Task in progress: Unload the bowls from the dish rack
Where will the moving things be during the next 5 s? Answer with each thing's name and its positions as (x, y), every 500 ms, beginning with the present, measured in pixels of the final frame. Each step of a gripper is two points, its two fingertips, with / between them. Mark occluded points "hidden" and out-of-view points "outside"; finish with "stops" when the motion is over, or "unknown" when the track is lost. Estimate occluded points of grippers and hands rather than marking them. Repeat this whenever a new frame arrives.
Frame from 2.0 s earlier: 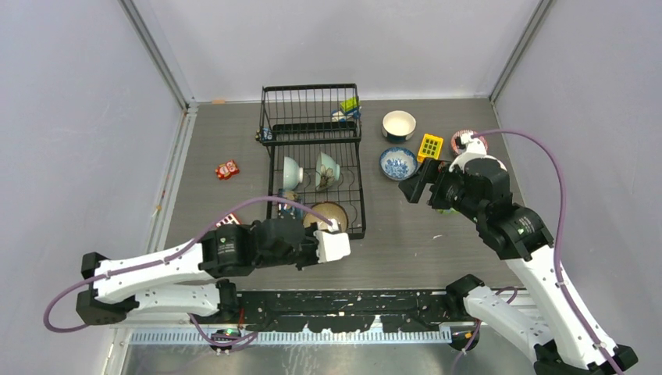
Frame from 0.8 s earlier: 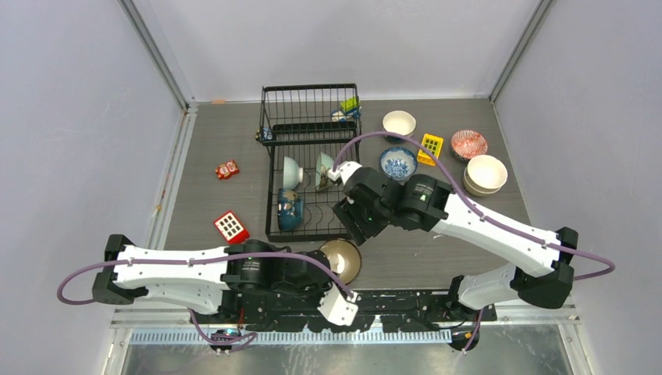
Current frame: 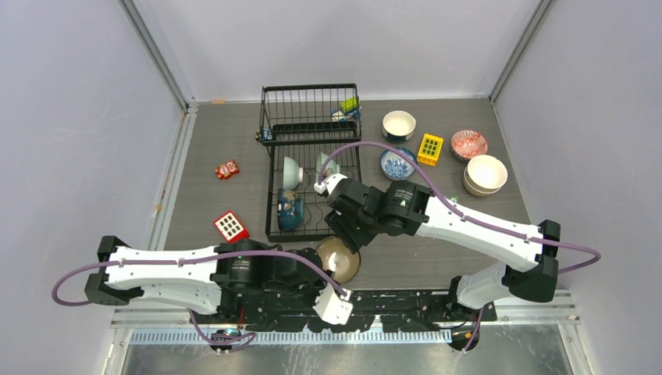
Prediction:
small tan bowl: (337, 259) (337, 258) (344, 250) (363, 230) (369, 222) (364, 223) (361, 223) (359, 223) (360, 224) (359, 226) (359, 229)
robot's left gripper: (330, 283)/(330, 284) (330, 282)/(329, 283) (335, 251)/(330, 287) (320, 230)/(343, 260) (314, 217)/(347, 213) (314, 218)/(346, 214) (319, 218)/(343, 218) (327, 218)/(341, 219) (336, 218)/(341, 219) (338, 220)/(339, 221) (337, 224)/(338, 224)
robot's right gripper: (346, 244)/(359, 231) (350, 247)/(355, 242) (354, 241)/(354, 240) (384, 218)/(385, 217) (390, 218)/(392, 218) (386, 222)/(387, 222) (381, 223)/(382, 223) (378, 223)/(379, 223) (379, 224)/(380, 224) (376, 225)/(382, 225) (369, 221)/(383, 221)

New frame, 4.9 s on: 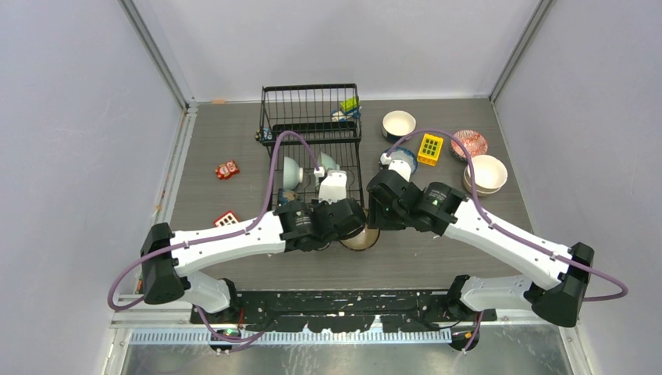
small tan bowl: (359, 229) (360, 230) (377, 224) (395, 218) (414, 207) (407, 201) stops
robot's left gripper: (337, 224)/(338, 224) (338, 225)/(339, 225) (336, 224)/(345, 224) (318, 214)/(353, 216) (280, 222)/(312, 224) (270, 221)/(302, 222) (271, 221)/(303, 222) (268, 222)/(301, 223) (257, 217)/(290, 215) (266, 213)/(295, 213) (271, 206)/(289, 199)
robot's right gripper: (368, 221)/(383, 221) (373, 224)/(383, 224) (380, 227)/(382, 227) (427, 214)/(428, 215) (430, 214)/(432, 215) (425, 211)/(426, 212) (421, 209)/(423, 210) (414, 205)/(432, 215) (403, 184)/(422, 193) (373, 198)/(385, 202) (373, 197)/(383, 200)

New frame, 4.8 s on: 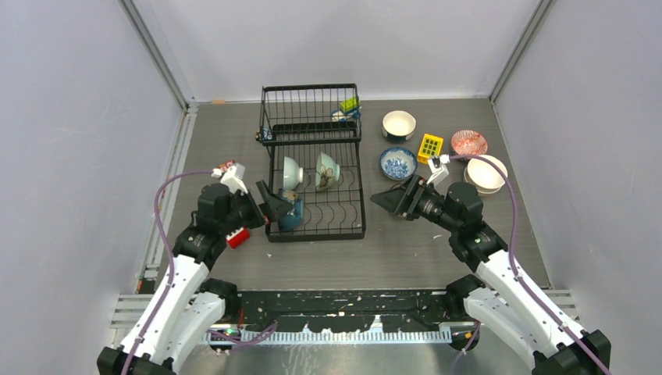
dark blue bowl with tan interior: (290, 209) (290, 209) (290, 209) (290, 209) (290, 209) (291, 209) (294, 209) (296, 209) (299, 210) (300, 210) (303, 204)
robot's left gripper: (269, 212)/(291, 205) (280, 206)/(294, 198) (273, 208)/(289, 199) (273, 211)/(288, 200) (283, 209)/(293, 200) (289, 207)/(294, 201) (291, 206)/(295, 201) (294, 206)/(296, 203) (300, 204)/(301, 203) (300, 202)/(301, 201) (301, 190)/(301, 189)

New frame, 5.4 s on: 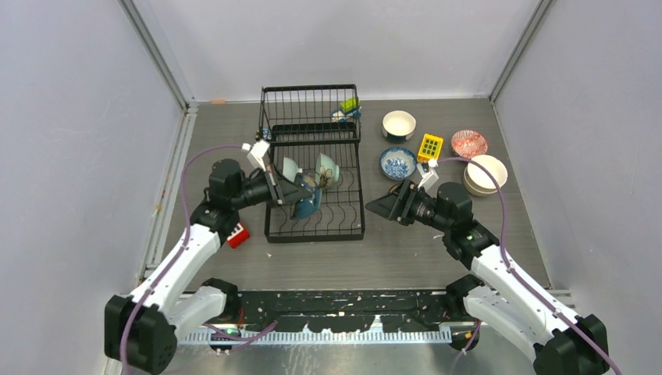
dark blue bowl with tan interior: (307, 198) (307, 220) (318, 247) (318, 260) (317, 264) (317, 266) (316, 266) (316, 266) (344, 245) (365, 224) (364, 222)
robot's left gripper: (309, 193)/(310, 193) (309, 236)/(311, 238) (316, 270)/(316, 273) (310, 279)/(309, 281) (308, 283)/(307, 286) (309, 285)/(308, 287) (310, 286)/(308, 289) (309, 284)/(307, 289) (307, 240)/(320, 280) (302, 221)/(335, 224) (318, 213)/(344, 211)
robot's right gripper: (367, 205)/(377, 209) (377, 181)/(391, 181) (369, 221)/(388, 213) (348, 241)/(369, 223) (335, 243)/(356, 224) (330, 247)/(345, 233) (329, 256)/(336, 249) (332, 253)/(335, 250) (361, 232)/(365, 229) (386, 217)/(391, 216) (381, 219)/(385, 218)

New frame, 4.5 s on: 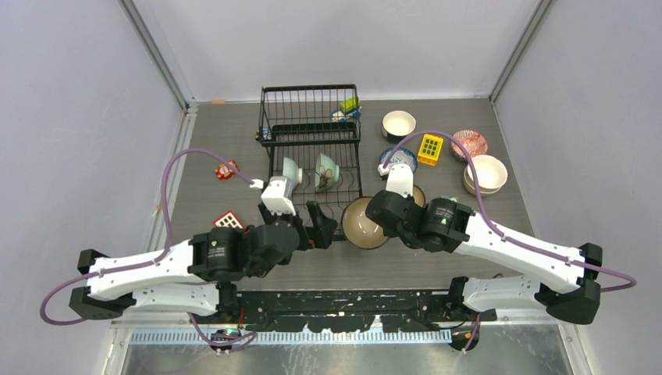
dark blue bowl with tan interior: (366, 223) (364, 222) (362, 222) (361, 222) (359, 224) (362, 223) (372, 215) (382, 208) (392, 200) (403, 191) (409, 184)
robot's left gripper: (304, 220)/(336, 222) (317, 213)/(343, 210) (320, 221)/(341, 219) (328, 223)/(339, 223) (334, 224)/(336, 224) (332, 230)/(333, 229) (331, 230)/(332, 230) (331, 230)/(332, 230) (320, 227)/(352, 225) (289, 228)/(321, 227) (261, 241)/(290, 235)
robot's right gripper: (386, 217)/(391, 216) (381, 219)/(385, 218) (379, 220)/(383, 220) (377, 221)/(381, 220) (375, 223)/(379, 222) (367, 218)/(381, 216) (373, 219)/(385, 217) (375, 224)/(379, 223) (385, 223)/(386, 223) (438, 189)/(439, 190) (429, 188)/(430, 188)

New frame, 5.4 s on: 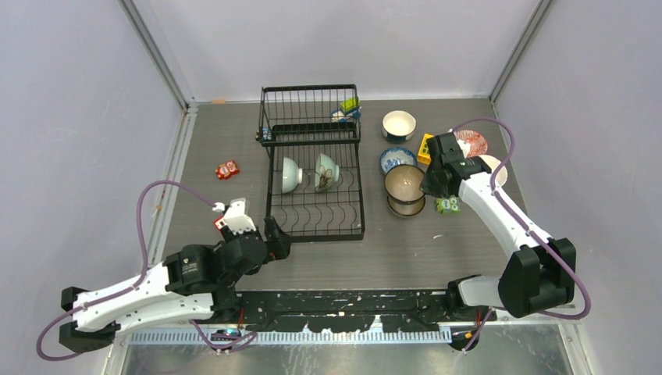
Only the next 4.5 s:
dark blue bowl with tan interior: (407, 183) (406, 187) (406, 191) (409, 189) (400, 222) (393, 238) stops
robot's left gripper: (261, 242)/(291, 237) (268, 244)/(298, 239) (268, 245)/(298, 241) stops
robot's right gripper: (427, 191)/(428, 191) (427, 197)/(427, 197) (427, 199)/(428, 200) (429, 195)/(429, 195) (416, 232)/(417, 233) (415, 242)/(416, 242) (413, 241)/(416, 241) (409, 237)/(424, 241) (431, 194)/(447, 205) (421, 194)/(433, 202)

